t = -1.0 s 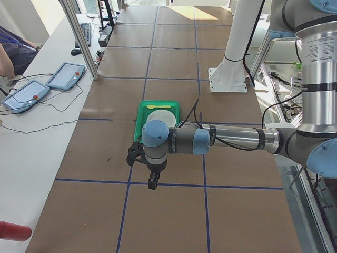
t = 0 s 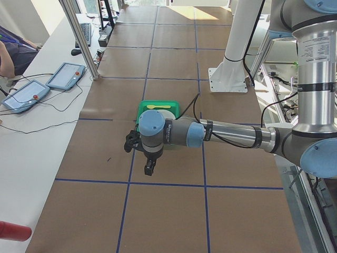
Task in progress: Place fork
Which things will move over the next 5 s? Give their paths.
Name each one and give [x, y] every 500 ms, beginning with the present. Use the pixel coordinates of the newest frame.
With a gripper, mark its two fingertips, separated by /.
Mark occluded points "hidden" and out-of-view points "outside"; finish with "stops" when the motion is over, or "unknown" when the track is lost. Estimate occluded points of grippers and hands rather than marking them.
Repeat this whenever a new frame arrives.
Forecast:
pale plastic fork: hidden hidden [162, 126] [162, 126] [162, 126] [162, 126] [162, 126] [161, 127] [160, 129] [160, 133] [161, 136]
black robot gripper: [148, 176]/[149, 172] [150, 158]/[150, 155] [151, 140]/[152, 137] [155, 132]/[155, 130] [158, 131]/[158, 128] [161, 131]/[161, 128] [161, 128]/[162, 126] [161, 129]/[161, 128] [159, 133]/[160, 131] [157, 138]/[158, 136] [155, 144]/[156, 141]

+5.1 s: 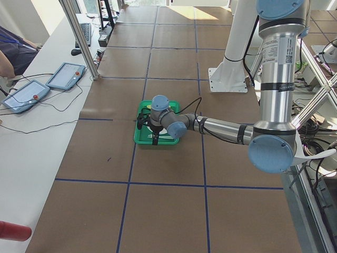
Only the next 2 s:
black robot gripper: [155, 145]/[155, 142] [154, 162]/[155, 159] [154, 179]/[155, 175] [153, 192]/[154, 188] [153, 191]/[154, 187]

